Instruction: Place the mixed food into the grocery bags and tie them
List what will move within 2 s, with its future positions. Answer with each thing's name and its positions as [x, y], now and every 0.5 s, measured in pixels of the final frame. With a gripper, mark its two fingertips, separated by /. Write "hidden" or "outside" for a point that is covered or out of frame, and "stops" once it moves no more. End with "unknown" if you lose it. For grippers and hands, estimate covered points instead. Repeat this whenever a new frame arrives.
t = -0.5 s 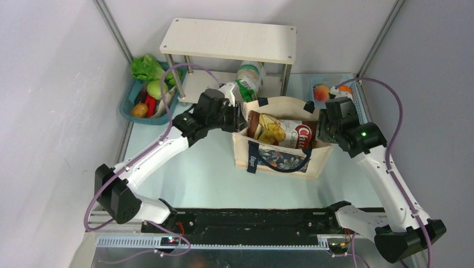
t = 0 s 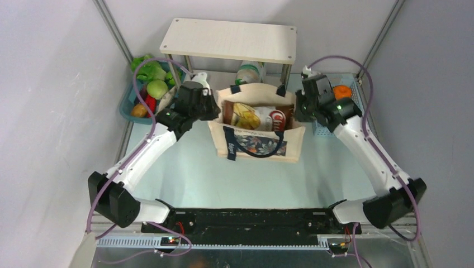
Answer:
robot's left gripper: [218, 110]/[220, 110] [170, 112]/[192, 107] [155, 149]/[176, 141] [149, 144]/[170, 138] [149, 134]/[169, 129]
robot's right gripper: [295, 115]/[298, 115] [306, 108]/[327, 112] [312, 136]/[332, 137] [312, 136]/[330, 136] [312, 131]/[332, 133]

